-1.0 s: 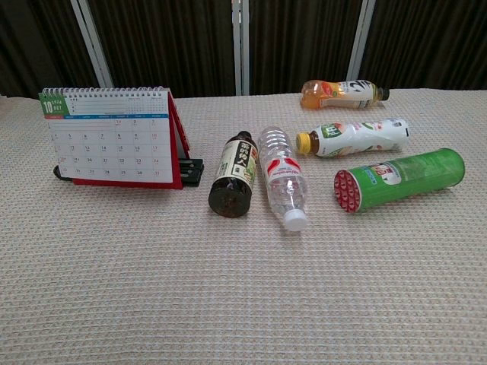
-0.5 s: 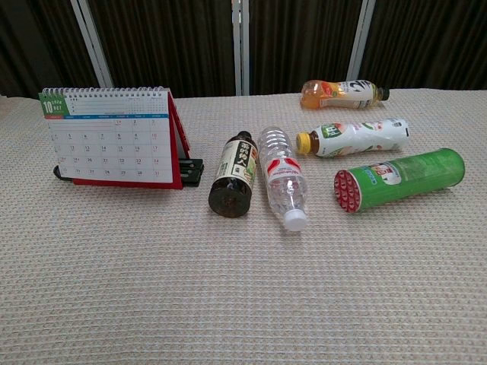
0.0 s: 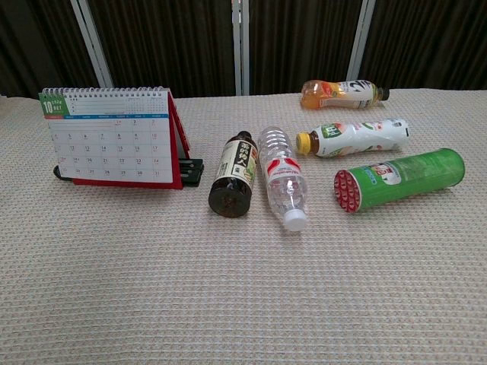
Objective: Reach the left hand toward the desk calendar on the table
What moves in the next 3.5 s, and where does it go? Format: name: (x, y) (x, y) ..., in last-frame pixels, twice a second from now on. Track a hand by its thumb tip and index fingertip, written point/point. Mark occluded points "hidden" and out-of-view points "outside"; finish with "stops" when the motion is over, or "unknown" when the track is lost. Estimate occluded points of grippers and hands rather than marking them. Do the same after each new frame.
left robot hand: outside (23, 209)/(43, 171) (56, 201)/(74, 168) (73, 180)/(92, 158) (78, 144)/(102, 123) (68, 118)/(95, 78) (64, 133)/(83, 72) outside

